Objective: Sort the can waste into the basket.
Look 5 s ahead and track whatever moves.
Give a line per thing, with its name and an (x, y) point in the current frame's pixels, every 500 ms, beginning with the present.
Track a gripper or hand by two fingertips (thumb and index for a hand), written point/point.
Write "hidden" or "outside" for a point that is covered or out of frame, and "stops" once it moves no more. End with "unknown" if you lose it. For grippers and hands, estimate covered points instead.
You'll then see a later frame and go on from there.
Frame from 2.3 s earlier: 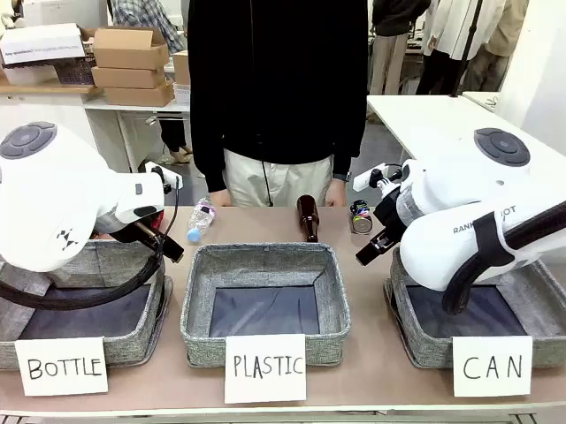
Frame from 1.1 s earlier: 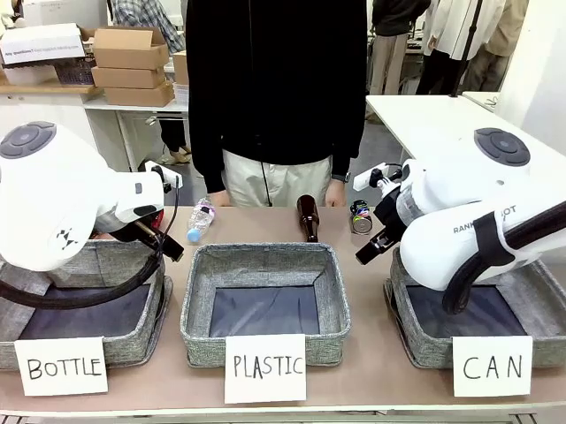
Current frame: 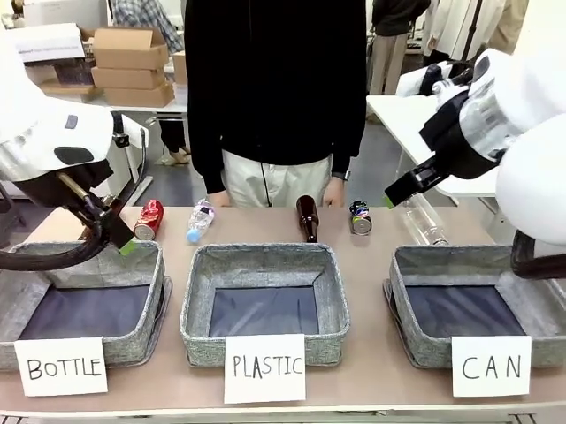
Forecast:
dark brown glass bottle: (308, 217) (308, 217) (308, 217) (285, 188) (266, 81) (261, 24) (261, 28) (243, 57) (148, 190) (74, 297) (83, 302)
hand on the left: (228, 207)/(222, 215) (227, 206)/(221, 214) (226, 206)/(220, 213) (225, 205)/(218, 213) (225, 206)/(218, 214) (232, 177)/(229, 187) (247, 103)/(253, 116) (242, 68)/(250, 83) (157, 190)/(145, 195) (96, 282)/(69, 280) (136, 254)/(116, 256)
hand on the right: (325, 204)/(332, 211) (310, 196)/(324, 205) (297, 198)/(316, 208) (275, 186)/(291, 193) (269, 74)/(267, 95) (270, 12)/(259, 40) (271, 10)/(260, 38) (277, 28)/(268, 53) (301, 126)/(300, 140) (319, 204)/(325, 209) (315, 204)/(321, 209)
robot's left gripper: (129, 248)/(96, 219) (108, 182)/(96, 183) (19, 102)/(48, 137) (22, 109)/(49, 143) (88, 146)/(83, 164) (123, 166)/(101, 173) outside outside outside stops
robot's right gripper: (430, 181)/(390, 199) (461, 194)/(436, 170) (491, 181)/(489, 127) stops

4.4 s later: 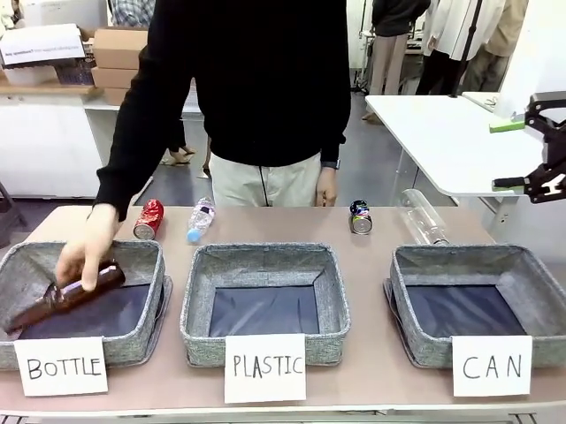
dark brown glass bottle: (73, 296) (81, 301) (90, 307) (99, 312) stops
crushed red can: (149, 219) (149, 219) (149, 219) (149, 219) (149, 219) (149, 219) (149, 219) (149, 219) (149, 219) (149, 219) (132, 202)
large clear plastic bottle: (424, 220) (424, 220) (424, 220) (424, 220) (424, 220) (424, 220) (425, 220) (394, 172) (310, 63) (265, 121) (260, 229)
hand on the left: (88, 288)/(60, 284) (128, 260)/(107, 261) (167, 232)/(153, 237) (207, 204)/(200, 213) (208, 204)/(201, 213) (219, 205)/(212, 213) (225, 205)/(218, 213) (224, 204)/(217, 213) (223, 204)/(217, 213) (221, 205)/(215, 214) (218, 204)/(212, 213)
hand on the right: (319, 204)/(325, 209) (315, 204)/(322, 209) (312, 203)/(318, 209) (308, 203)/(314, 208) (307, 204)/(314, 209) (319, 198)/(325, 202) (356, 202)/(371, 200) (368, 172)/(393, 169) (291, 76)/(318, 65) (267, 117)/(289, 123) (268, 202)/(283, 230)
robot's left gripper: outside outside outside (107, 172)/(79, 173) (124, 181)/(95, 181) (152, 189)/(119, 194) (167, 206)/(136, 209) (171, 219)/(140, 221) (160, 225)/(151, 225) (163, 224)/(147, 225) (159, 212)/(143, 213)

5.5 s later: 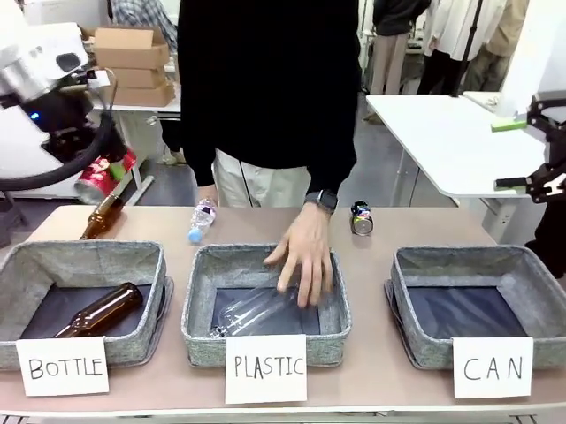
crushed red can: (104, 174) (88, 198) (121, 208) (314, 227) (463, 258) (463, 270) (462, 258) (476, 290) (485, 309) stops
small water bottle with blue cap: (201, 219) (201, 219) (201, 219) hidden hidden hidden (208, 204) (246, 131) (266, 45) (262, 20) (262, 19)
hand on the left: (217, 202)/(211, 212) (214, 203)/(208, 212) (210, 204)/(204, 213) outside outside outside (217, 199)/(199, 202) (252, 123)/(241, 128) (259, 34)/(264, 48) (251, 9)/(261, 25) (250, 5)/(260, 22)
hand on the right: (265, 262)/(281, 290) (291, 230)/(301, 246) (306, 204)/(312, 210) outside outside (306, 203)/(312, 209) outside outside outside (316, 205)/(323, 211) (316, 205)/(323, 211)
robot's left gripper: (121, 178)/(103, 181) (71, 232)/(53, 231) (139, 218)/(125, 215) (376, 211)/(365, 197) (483, 274)/(468, 254) (471, 289)/(459, 269) (468, 267)/(456, 250) (465, 279)/(447, 253) (466, 282)/(442, 248) (387, 250)/(366, 221) (217, 170)/(186, 161)
robot's right gripper: (494, 184)/(492, 129) (494, 184)/(492, 129) (563, 174)/(555, 121) outside outside outside outside stops

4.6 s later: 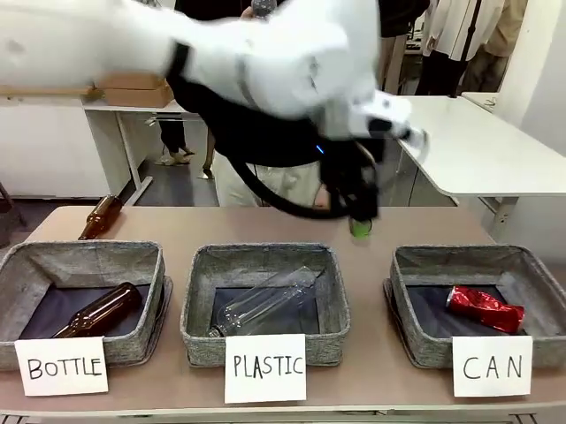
amber glass bottle: (101, 218) (101, 218) (101, 218) (101, 218) (101, 218) (101, 218) (101, 218) (101, 218) (101, 218) (105, 218) (170, 154)
small water bottle with blue cap: (262, 19) (262, 19) (233, 157) (218, 264) (220, 300) stops
hand on the left: (251, 8)/(260, 23) (250, 4)/(260, 22) (241, 140)/(223, 155) (238, 242)/(207, 260) (232, 215)/(212, 232) (225, 203)/(218, 212) (207, 204)/(200, 213) (213, 205)/(206, 213) (218, 206)/(211, 214) (172, 191)/(155, 198) (177, 154)/(162, 162)
hand on the right: (316, 205)/(323, 211) (316, 205)/(323, 211) (318, 205)/(324, 211) (320, 204)/(327, 209) (319, 204)/(325, 208) (305, 203)/(312, 209) (305, 202)/(312, 207) (306, 204)/(313, 208) (307, 205)/(314, 210) (312, 204)/(319, 209) (312, 204)/(319, 210)
robot's left gripper: (356, 231)/(333, 205) (175, 162)/(143, 160) (3, 154)/outside (12, 154)/outside (9, 154)/outside stops
robot's right gripper: outside outside (553, 163)/(555, 95) (501, 152)/(503, 84) (516, 151)/(519, 83) (516, 169)/(498, 112) (430, 203)/(391, 186) (428, 200)/(389, 184) (392, 206)/(360, 199) (372, 218)/(342, 213) (369, 221)/(351, 218)

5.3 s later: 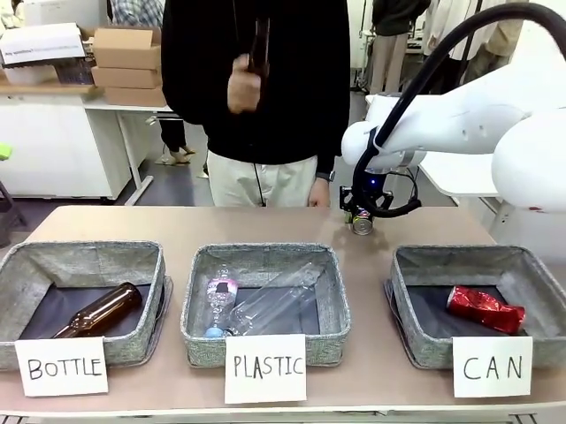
amber glass bottle: (257, 60) (237, 39) (129, 181) (62, 304) (68, 308) stops
crushed black multicolored can: (361, 218) (364, 213) (366, 209) (390, 200) (476, 211) (503, 264) (496, 257) (466, 295) (449, 318) stops
hand on the left: (248, 57)/(260, 80) (248, 39)/(241, 46) (144, 173)/(105, 178) (76, 284)/(38, 294) (122, 214)/(95, 229) (224, 196)/(219, 207) (210, 204)/(203, 213) (208, 204)/(201, 213) (215, 204)/(208, 213) (226, 205)/(219, 213) (228, 205)/(221, 214)
robot's right gripper: (363, 222)/(355, 221) (364, 223)/(356, 222) (361, 225)/(361, 225) (376, 210)/(376, 210) (467, 237)/(467, 237) (469, 277)/(469, 277) (469, 268)/(461, 269) (483, 262)/(452, 264) (483, 265)/(452, 266) (481, 260)/(449, 261) (433, 181)/(417, 146)

